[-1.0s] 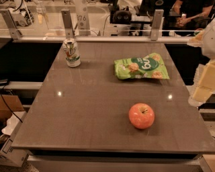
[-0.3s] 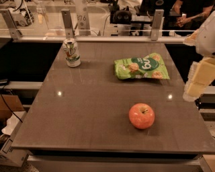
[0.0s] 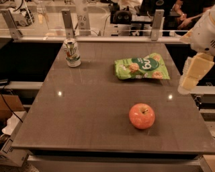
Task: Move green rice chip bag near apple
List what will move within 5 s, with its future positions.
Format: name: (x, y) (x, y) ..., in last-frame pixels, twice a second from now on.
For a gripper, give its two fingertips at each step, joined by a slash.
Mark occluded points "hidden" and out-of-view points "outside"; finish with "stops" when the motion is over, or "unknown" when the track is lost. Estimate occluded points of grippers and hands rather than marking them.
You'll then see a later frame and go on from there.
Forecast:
green rice chip bag: (142, 68) (142, 68) (142, 68) (142, 68) (142, 68) (142, 68) (142, 69) (142, 70) (144, 72) (147, 77) (145, 82)
robot gripper: (182, 92)/(180, 40) (175, 85)/(174, 39) (167, 82)/(166, 40) (159, 81)/(158, 43) (152, 82)/(151, 46) (148, 82)/(146, 51) (144, 78)/(142, 59) (144, 76)/(143, 61) (148, 72)/(145, 62) (152, 76)/(147, 65) (151, 82)/(145, 70)

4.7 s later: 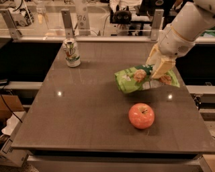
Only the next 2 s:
green rice chip bag: (147, 78) (144, 84) (141, 87) (139, 87) (139, 88)
robot gripper: (152, 78)/(147, 67) (150, 84)/(144, 72) (147, 86)/(141, 74) (147, 89)/(138, 71) (153, 99)/(136, 59)

